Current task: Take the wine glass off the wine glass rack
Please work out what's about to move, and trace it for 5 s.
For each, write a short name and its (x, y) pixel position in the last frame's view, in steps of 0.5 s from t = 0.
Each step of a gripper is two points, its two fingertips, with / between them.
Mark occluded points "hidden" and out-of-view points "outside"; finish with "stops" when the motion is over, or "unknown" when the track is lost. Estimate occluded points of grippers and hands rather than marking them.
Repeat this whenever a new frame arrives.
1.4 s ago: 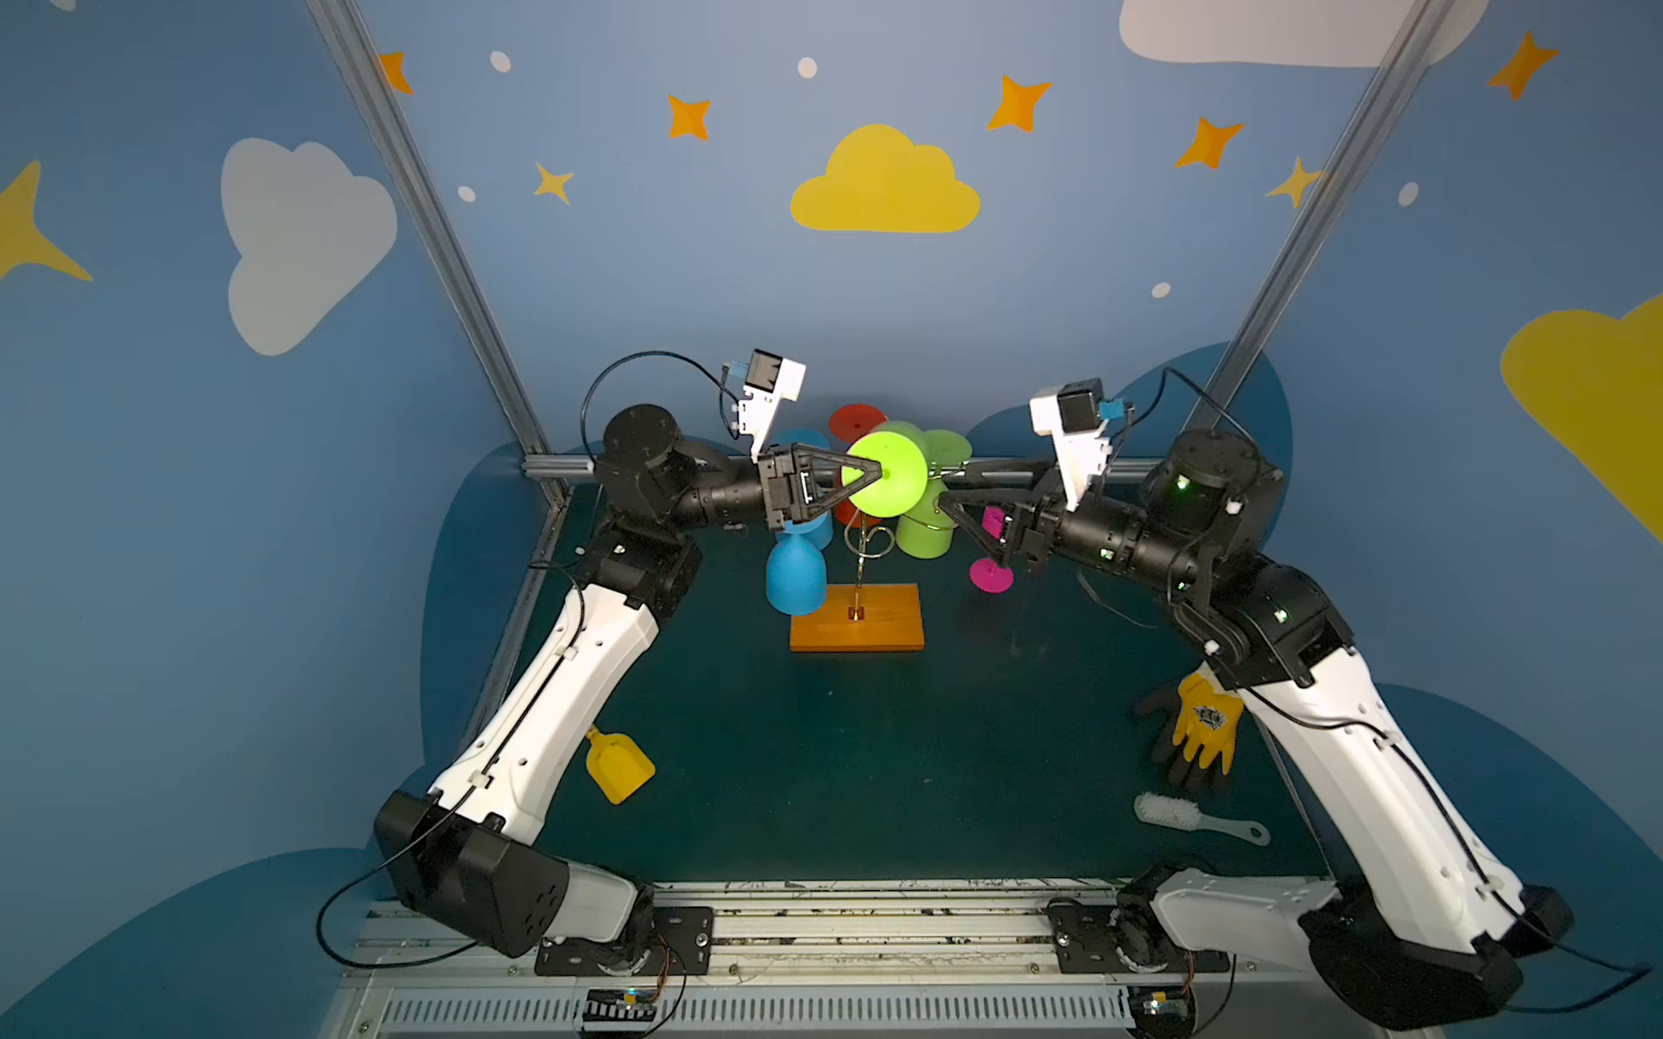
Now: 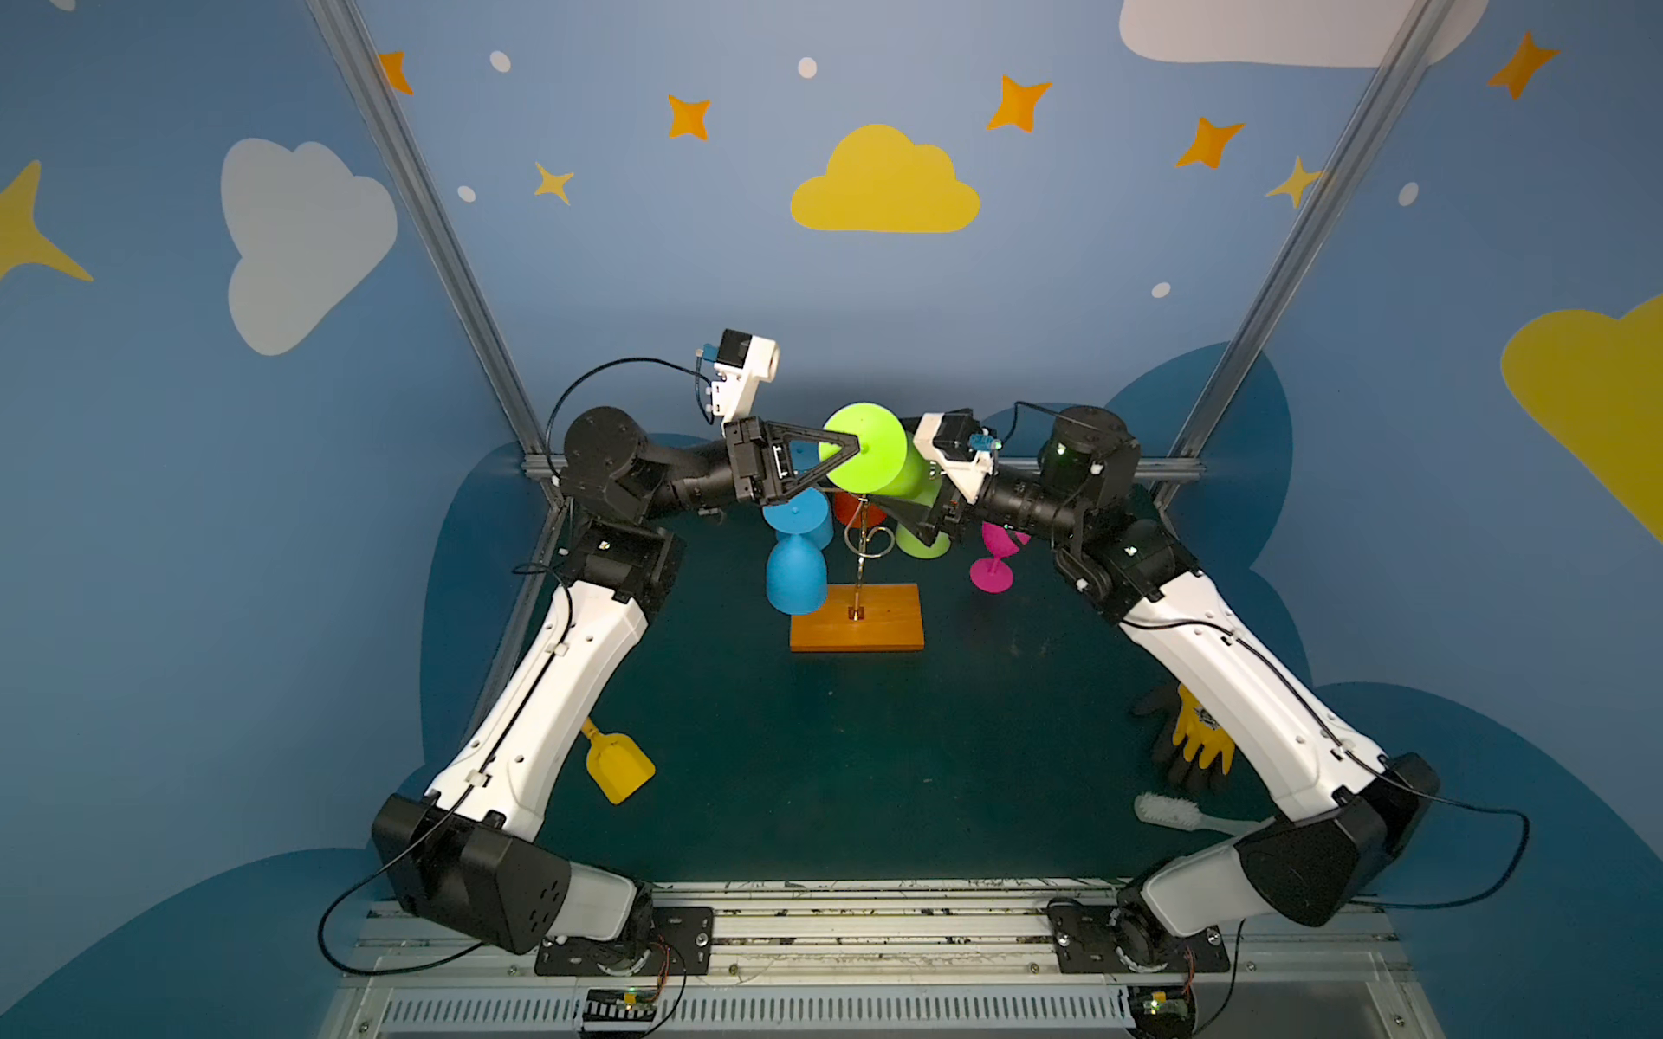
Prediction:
green wine glass: (881, 457) (907, 458) (933, 459) (952, 460) (937, 476) (909, 491) (907, 502) (907, 510) (905, 508) (900, 500) (897, 497)
left gripper: (860, 442)/(860, 449) (835, 436)/(850, 453) (810, 430)/(840, 457) (802, 422)/(843, 466) (835, 418)/(863, 479) (852, 428)/(872, 472) (861, 437)/(869, 453) (846, 445)/(849, 453) (821, 452)/(826, 459) (808, 452)/(813, 457) (804, 451)/(810, 456)
right gripper: (878, 507)/(902, 455) (897, 507)/(926, 464) (916, 507)/(950, 473) (934, 510)/(967, 481) (922, 525)/(954, 494) (898, 536)/(932, 507) (895, 540)/(931, 509) (919, 539)/(958, 499) (956, 527)/(991, 487) (976, 512)/(992, 490) (956, 505)/(966, 494)

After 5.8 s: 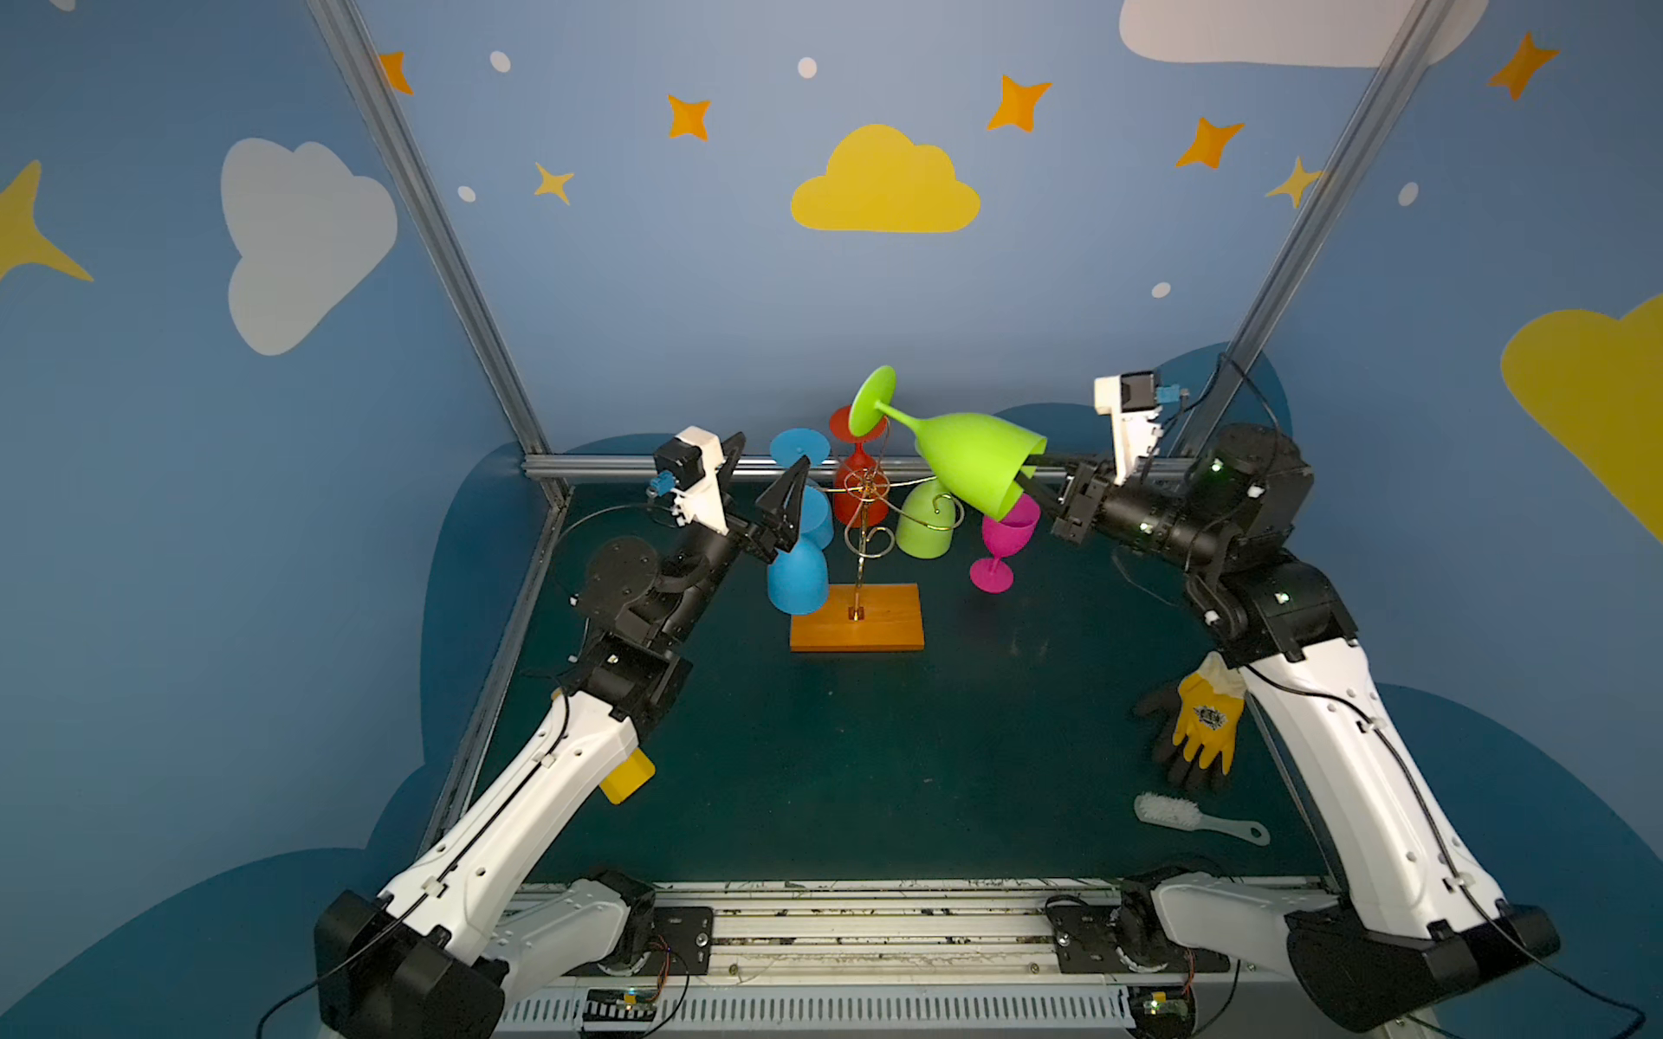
green wine glass: (964, 449) (1091, 483) (1104, 577) (1084, 600) (1082, 564) (1074, 553) stops
left gripper: (743, 434)/(806, 460) (603, 494)/(673, 486) (575, 523)/(653, 522) (555, 526)/(636, 520) (548, 530)/(630, 522) (546, 530)/(627, 522) (548, 530)/(629, 522) (548, 530)/(629, 522) (548, 530)/(629, 522) (552, 530)/(631, 522) (593, 532)/(656, 520)
right gripper: (1019, 475)/(1026, 462) (1138, 504)/(1143, 496) (1147, 584)/(1150, 576) (1107, 595)/(1109, 584) (1094, 550)/(1098, 540) (1085, 535)/(1090, 527) (1078, 535)/(1084, 525) (1084, 530)/(1086, 517) (1094, 525)/(1097, 499) (1098, 519)/(1108, 489) (1084, 524)/(1084, 491)

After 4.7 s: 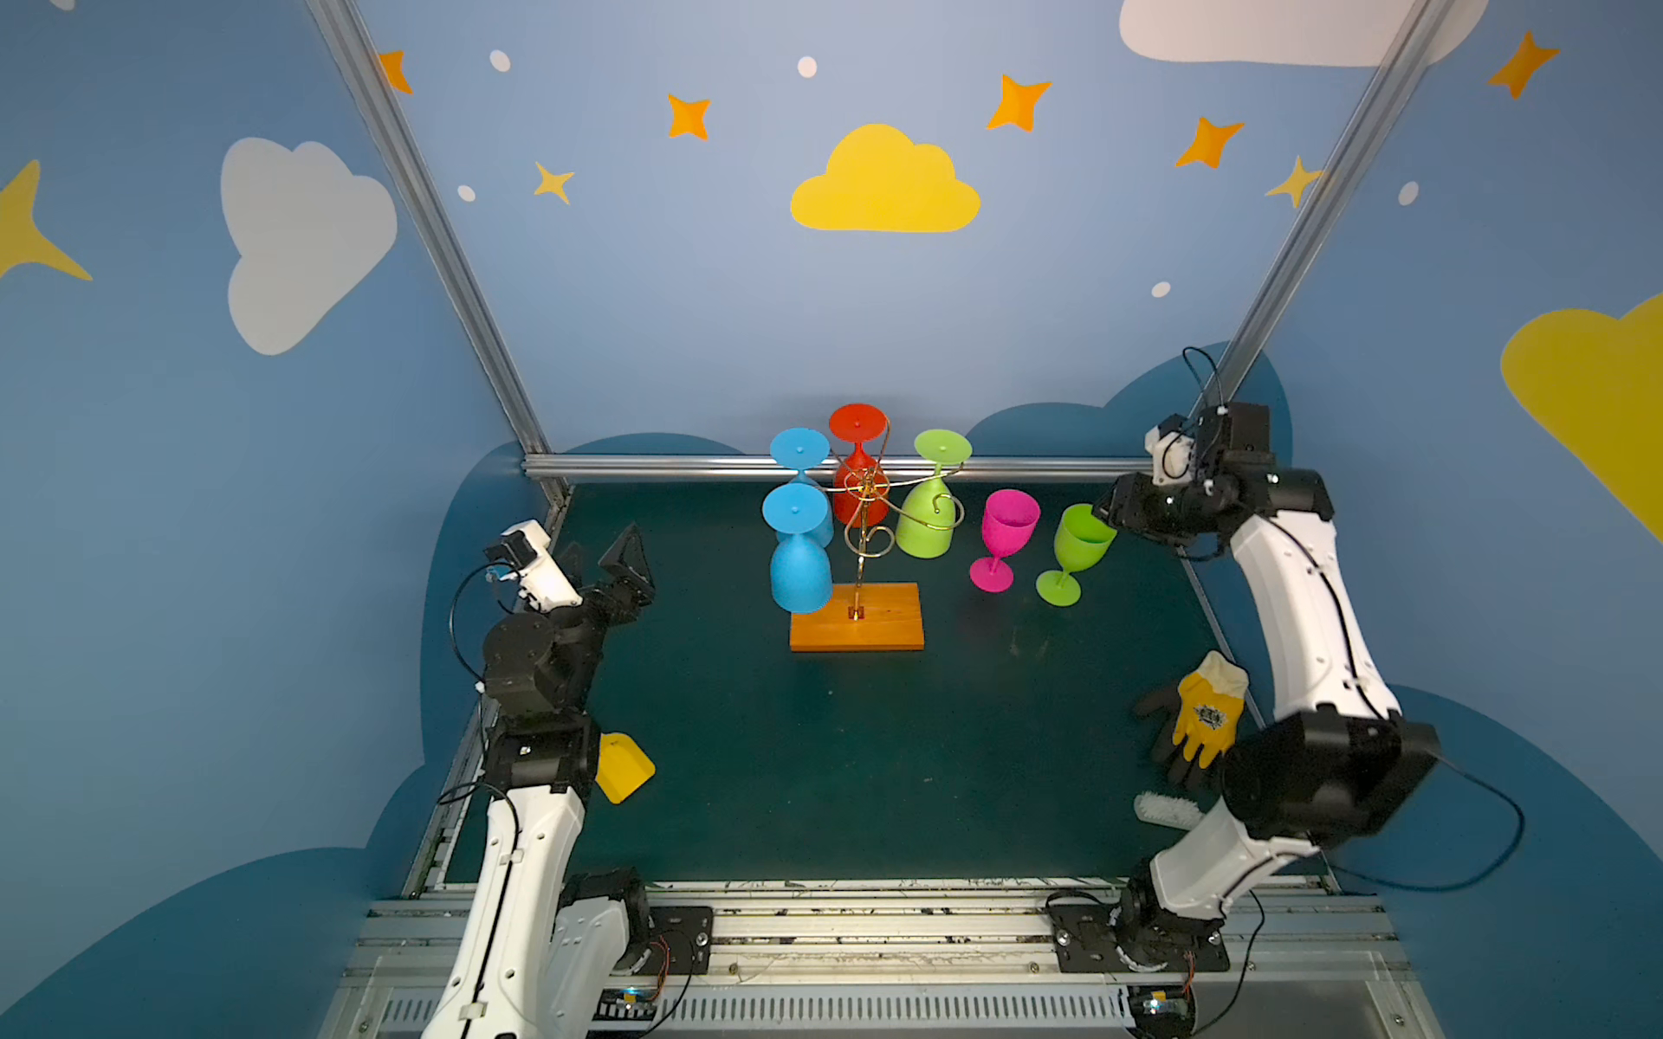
blue wine glass: (798, 556) (800, 556) (798, 556) (798, 556) (800, 556) (798, 556) (798, 556) (798, 556) (782, 541) (781, 527) (777, 523)
left gripper: (553, 530)/(631, 522) (613, 532)/(668, 519) (708, 519)/(719, 523) (750, 519)/(754, 527) (776, 514)/(778, 522) (784, 514)/(784, 522) (782, 513)/(782, 519) (780, 512)/(780, 517) (776, 511)/(776, 517) (771, 508)/(771, 514) (763, 502)/(763, 508)
right gripper: (1099, 517)/(1112, 486) (1076, 527)/(1071, 494) (1044, 539)/(1039, 515) (1020, 533)/(1018, 522) stops

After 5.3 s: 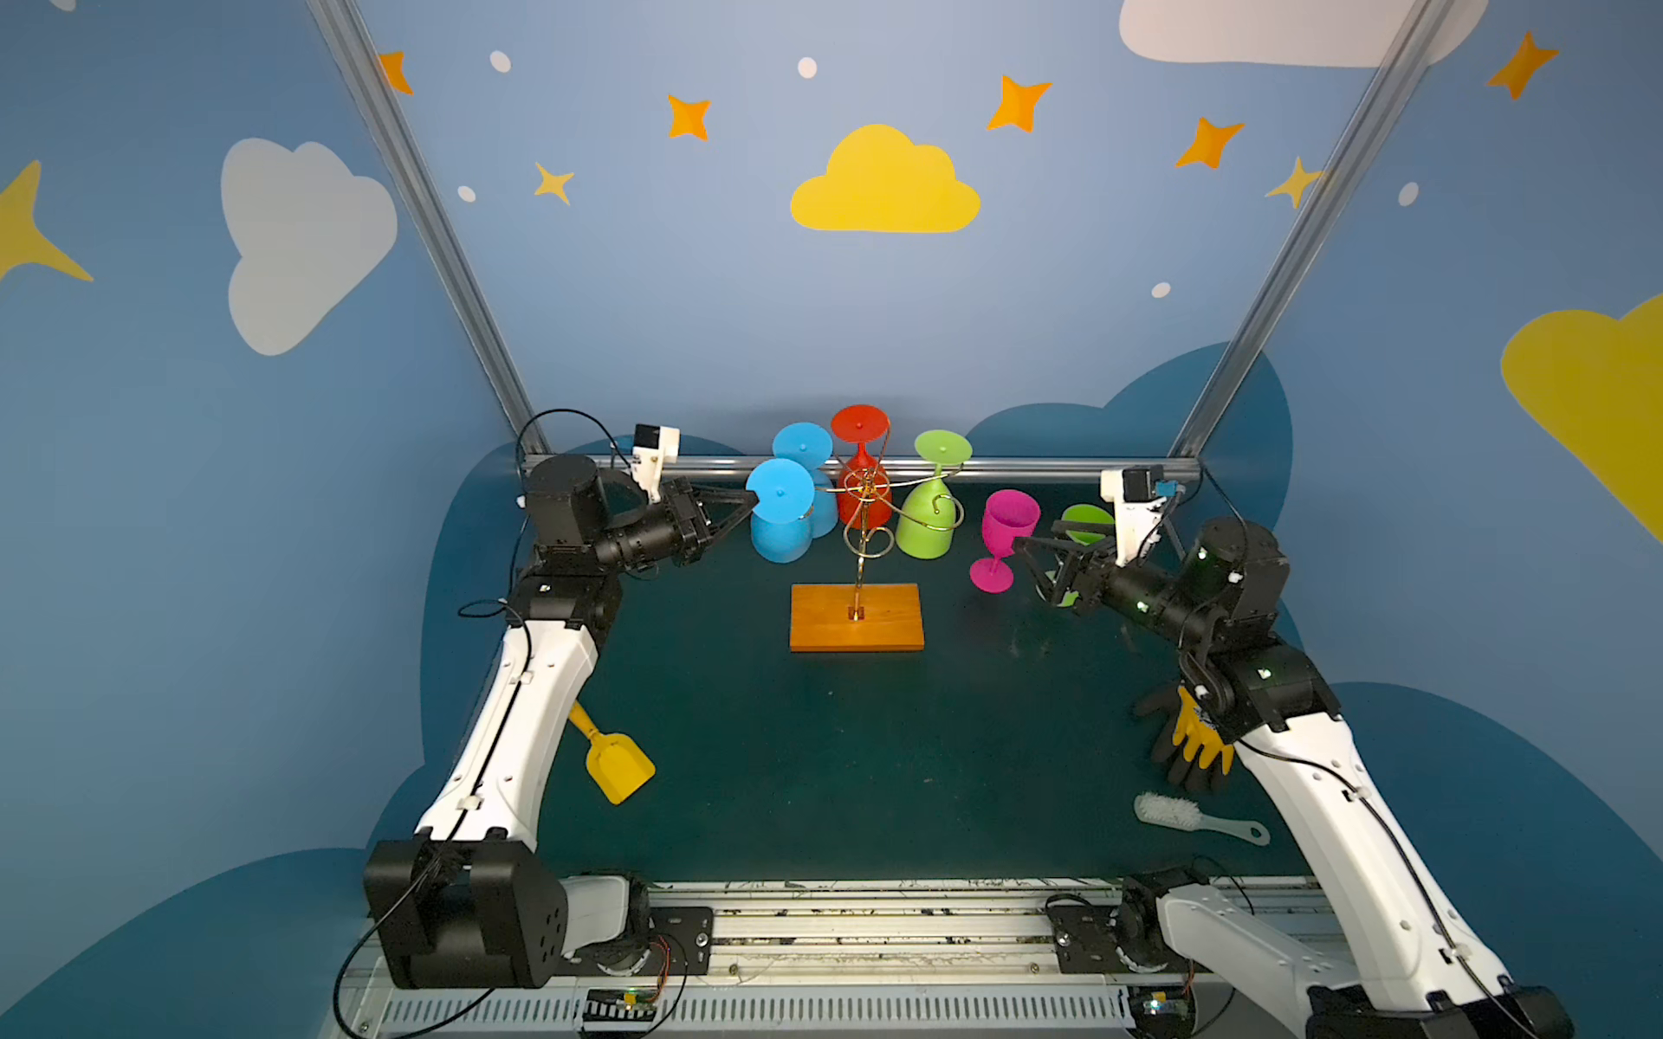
left gripper: (756, 494)/(756, 501) (764, 496)/(764, 503) (778, 492)/(778, 498) (782, 493)/(782, 498) (770, 488)/(770, 495) (759, 483)/(759, 491) (760, 483)/(760, 490) (771, 478)/(771, 484) (781, 482)/(781, 489) (785, 488)/(785, 496) (796, 496)/(796, 504)
right gripper: (1016, 545)/(1019, 535) (1018, 548)/(1023, 537) (1019, 548)/(1026, 538) (1019, 548)/(1026, 538) (1019, 548)/(1027, 538) (1019, 551)/(1037, 537) (1022, 554)/(1054, 535) (1026, 556)/(1067, 538) stops

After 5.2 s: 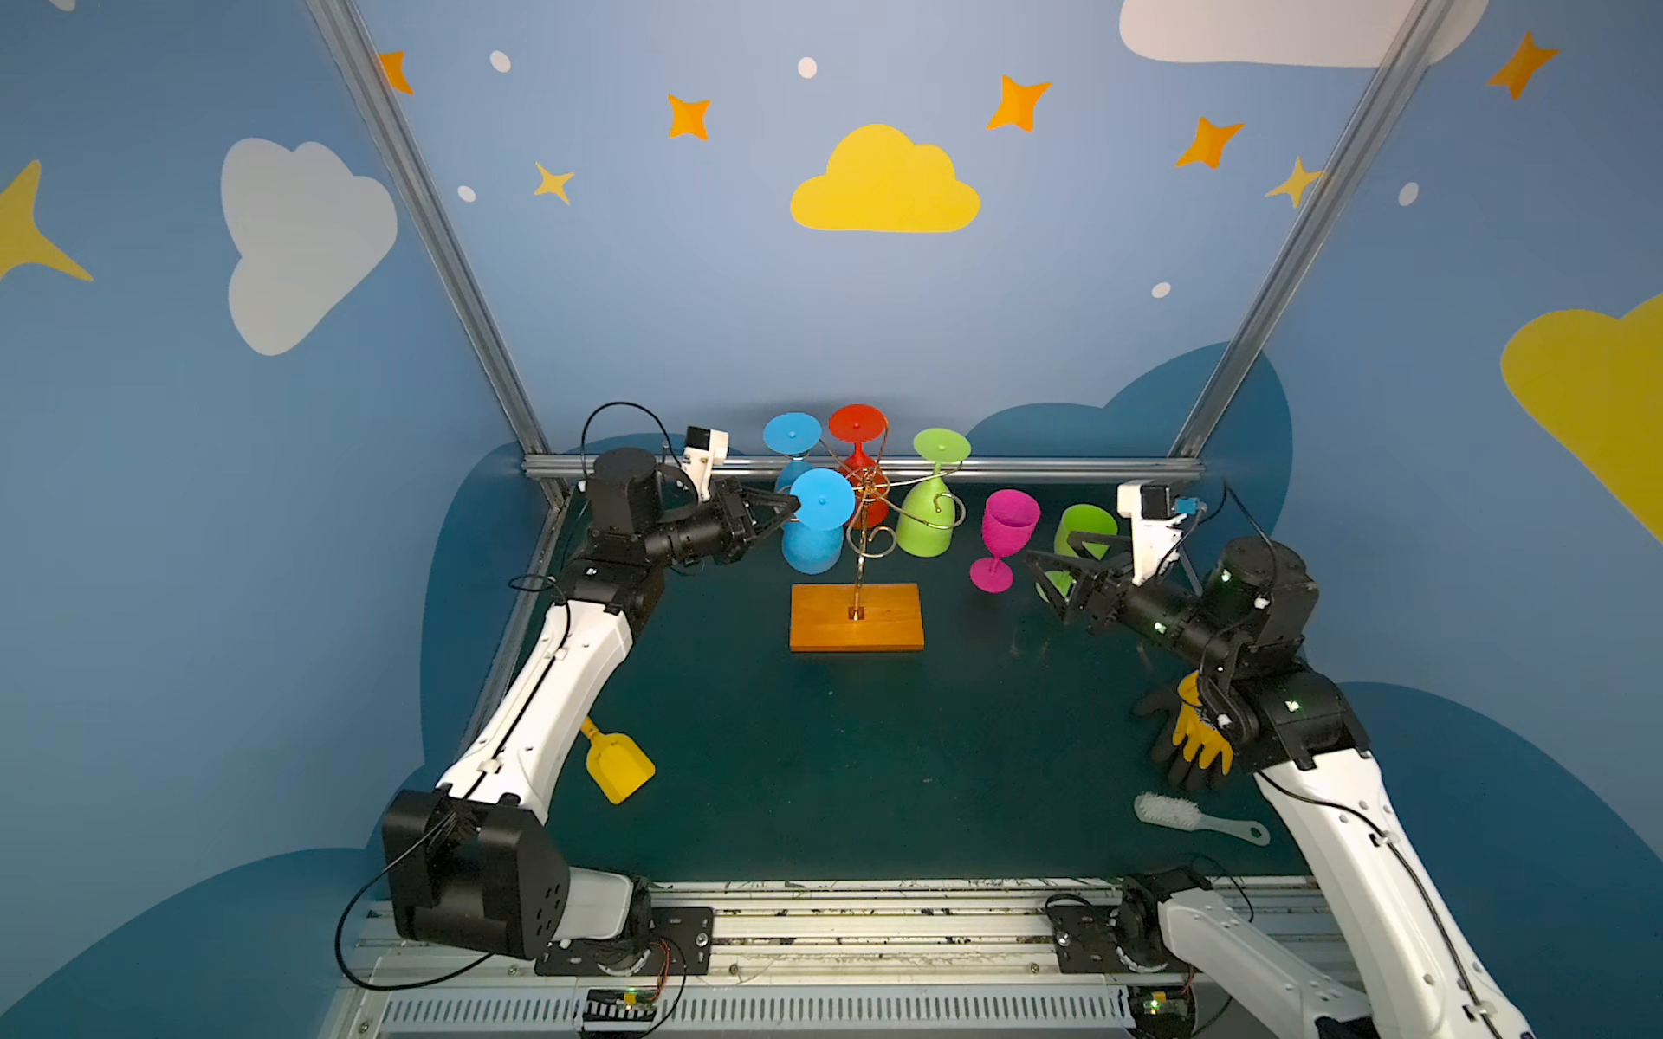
blue wine glass: (816, 525) (808, 534) (785, 546) (742, 538) (712, 504) (751, 470) (819, 470) (861, 475) (871, 480) (875, 478) (905, 488)
left gripper: (800, 499)/(800, 507) (793, 512)/(793, 518) (767, 526)/(767, 532) (717, 524)/(717, 532) (678, 497)/(678, 504) (708, 461)/(708, 468) (773, 454)/(773, 462) (816, 455)/(816, 463) (831, 453)/(831, 462) (831, 447)/(831, 457) (827, 430)/(829, 447)
right gripper: (1026, 556)/(1071, 538) (1026, 556)/(1071, 538) (1026, 556)/(1071, 538) (1025, 557)/(1069, 538) (1016, 550)/(1059, 527) (985, 530)/(1024, 494) (928, 542)/(958, 478) (882, 532)/(915, 469) (853, 525)/(892, 471) (857, 525)/(896, 473) (884, 537)/(923, 492)

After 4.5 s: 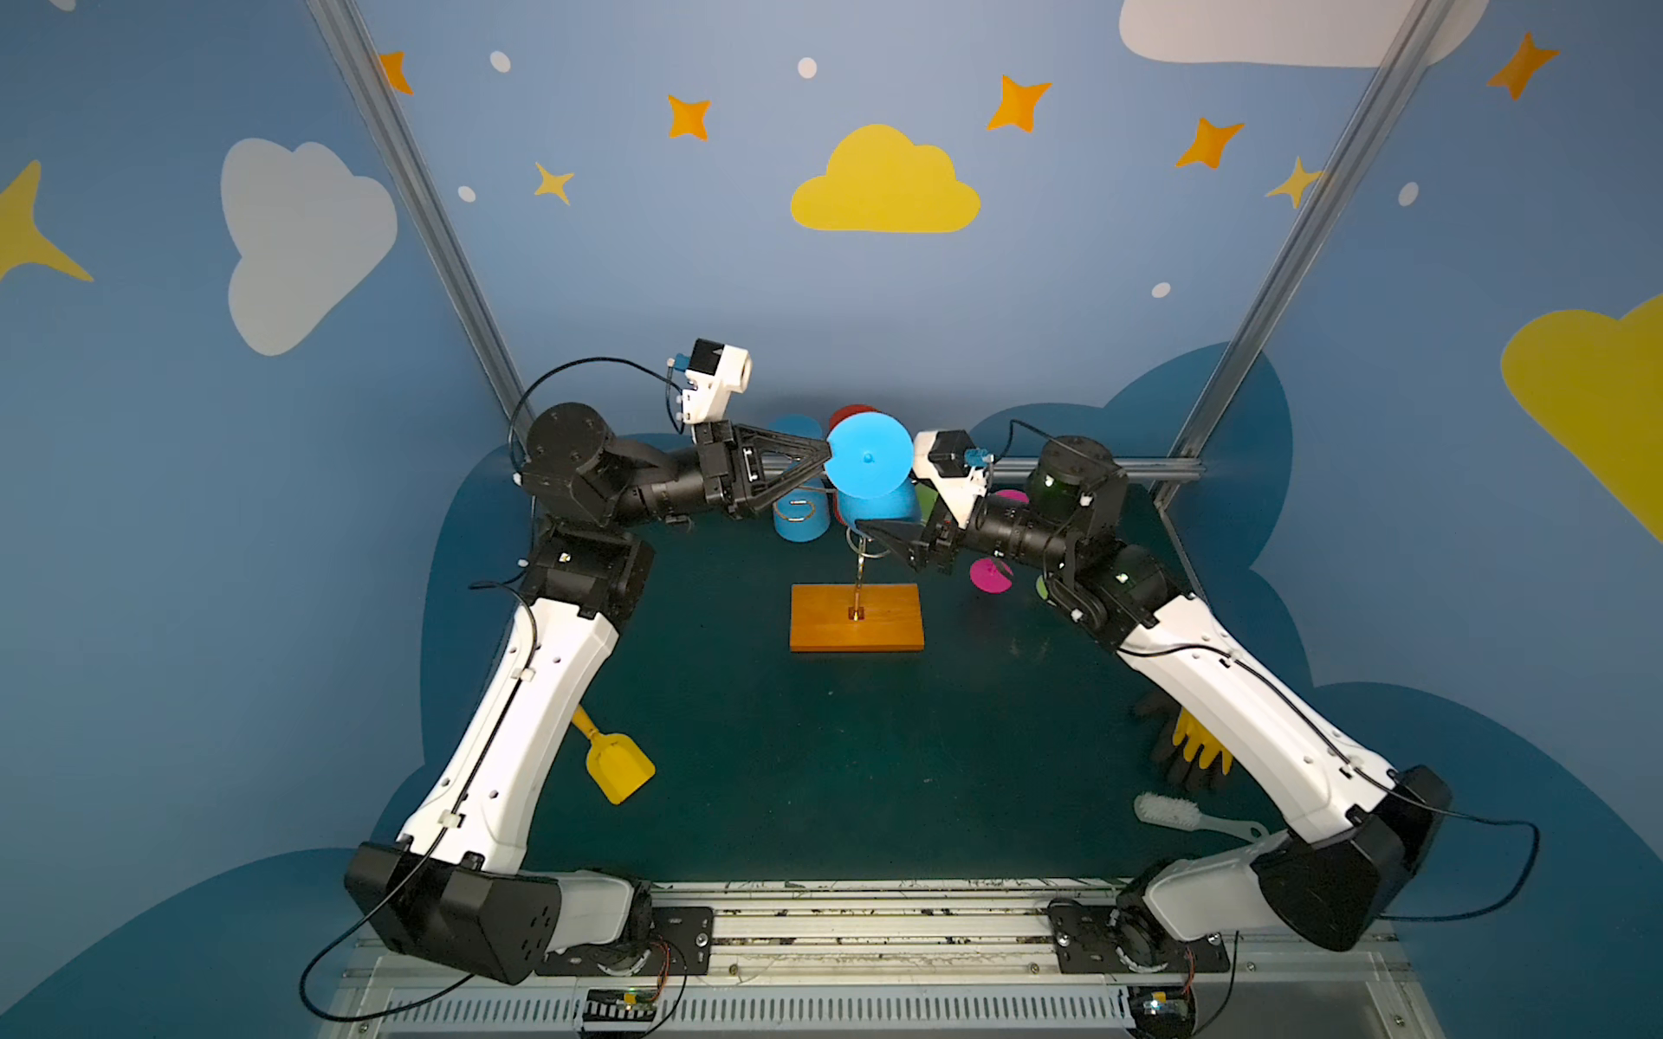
blue wine glass: (876, 478) (907, 488) (951, 501) (938, 510) (923, 519) (920, 524) (920, 517) (913, 490) (896, 478) stops
left gripper: (831, 447)/(831, 457) (826, 429)/(829, 447) (808, 421)/(834, 449) (830, 428)/(857, 468) (853, 436)/(879, 485) (868, 441)/(893, 474) (868, 437)/(874, 446) (822, 444)/(827, 451) (806, 448)/(811, 456) stops
right gripper: (857, 525)/(897, 473) (886, 538)/(925, 494) (930, 540)/(969, 512) (919, 546)/(958, 518) (908, 553)/(947, 524) (902, 555)/(944, 523) (904, 544)/(951, 505) (979, 533)/(1029, 497) (1002, 523)/(1036, 492) (960, 492)/(983, 474) (946, 481)/(959, 470)

